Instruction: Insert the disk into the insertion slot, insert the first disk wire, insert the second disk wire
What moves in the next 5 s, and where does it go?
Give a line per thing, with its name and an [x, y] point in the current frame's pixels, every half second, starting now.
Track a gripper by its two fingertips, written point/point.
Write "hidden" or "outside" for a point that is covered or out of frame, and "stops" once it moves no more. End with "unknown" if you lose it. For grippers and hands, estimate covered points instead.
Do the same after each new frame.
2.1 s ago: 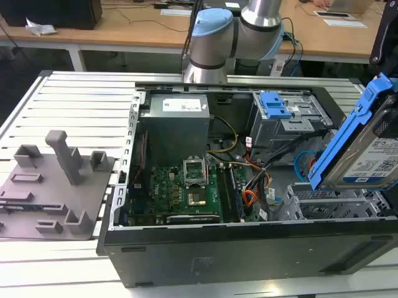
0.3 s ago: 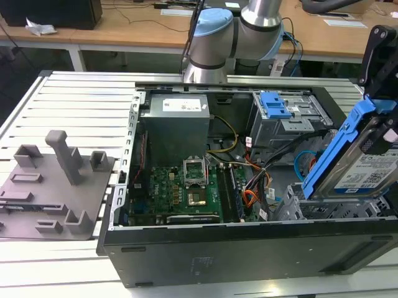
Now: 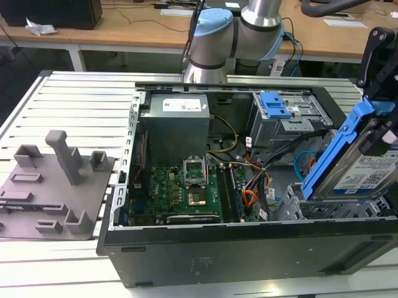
hard disk in blue caddy: [371, 155] [366, 153] [360, 144] [353, 130] [355, 127] [359, 128] [360, 129] [360, 131] [358, 134] [357, 137] [358, 141]
gripper: [359, 131]/[371, 148] [356, 135]/[368, 152] [347, 124]/[358, 139] [337, 110]/[347, 124] [339, 109]/[349, 122] [346, 109]/[356, 122] [346, 110]/[356, 123] [343, 115]/[353, 128] [342, 118]/[352, 132] [339, 118]/[348, 131] [342, 123]/[352, 137]

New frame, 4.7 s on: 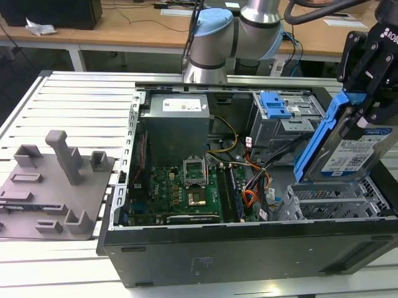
hard disk in blue caddy: [356, 138] [358, 144] [356, 151] [352, 156] [349, 161] [347, 165] [345, 168] [342, 171] [339, 175] [336, 180] [332, 184]
gripper: [340, 120]/[350, 133] [342, 125]/[352, 139] [341, 132]/[351, 147] [339, 136]/[349, 151] [335, 143]/[344, 157] [333, 146]/[342, 161] [331, 149]/[340, 163] [329, 152]/[337, 167] [327, 155]/[335, 170] [325, 158]/[333, 173] [324, 160]/[332, 175]

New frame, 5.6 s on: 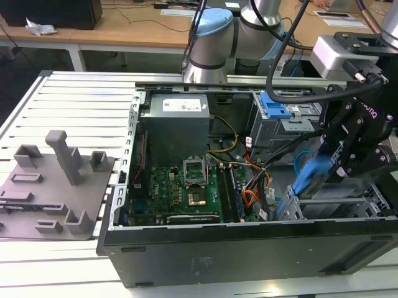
hard disk in blue caddy: [328, 190] [324, 198] [319, 205] [317, 210] stops
gripper: [323, 160]/[332, 175] [323, 158]/[333, 177] [326, 165]/[328, 170] [327, 168]/[327, 168] [329, 168]/[330, 168] [339, 167]/[339, 168] [337, 171]/[337, 171] [334, 176]/[334, 176] [332, 179]/[332, 179] stops

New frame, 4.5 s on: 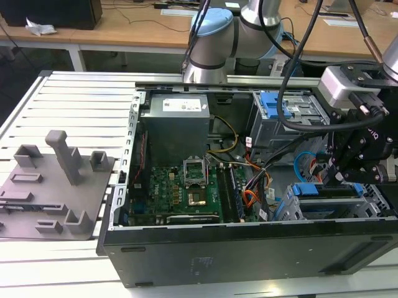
gripper: [331, 179]/[332, 179] [331, 179]/[332, 179] [331, 179]/[332, 179] [339, 179]/[339, 179] [342, 178]/[342, 178] [347, 171]/[347, 172] [347, 171]/[347, 172] [345, 168]/[349, 175] [343, 164]/[351, 178] [335, 151]/[343, 164] [329, 142]/[337, 154]

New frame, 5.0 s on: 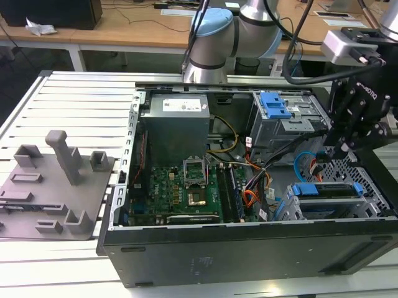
gripper: [329, 142]/[337, 154] [328, 141]/[335, 152] [326, 144]/[333, 155] [324, 146]/[331, 158] [323, 148]/[330, 160] [323, 150]/[329, 161] [323, 151]/[328, 160] [325, 154]/[327, 157] [326, 154]/[328, 157] [332, 154]/[334, 157] [332, 154]/[334, 157]

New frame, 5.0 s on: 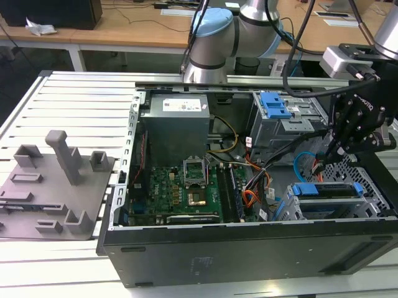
multicolored disk power wire: [318, 168] [320, 169] [321, 170] [322, 171] [323, 173] [324, 174] [324, 175] [325, 175] stops
gripper: [332, 154]/[334, 157] [333, 156]/[335, 159] [336, 160]/[337, 163] [337, 163]/[339, 167] [339, 167]/[342, 170] [341, 169]/[343, 172] [341, 171]/[343, 174] [340, 172]/[342, 175] [342, 173]/[344, 177] [343, 175]/[345, 178] [343, 177]/[345, 180]

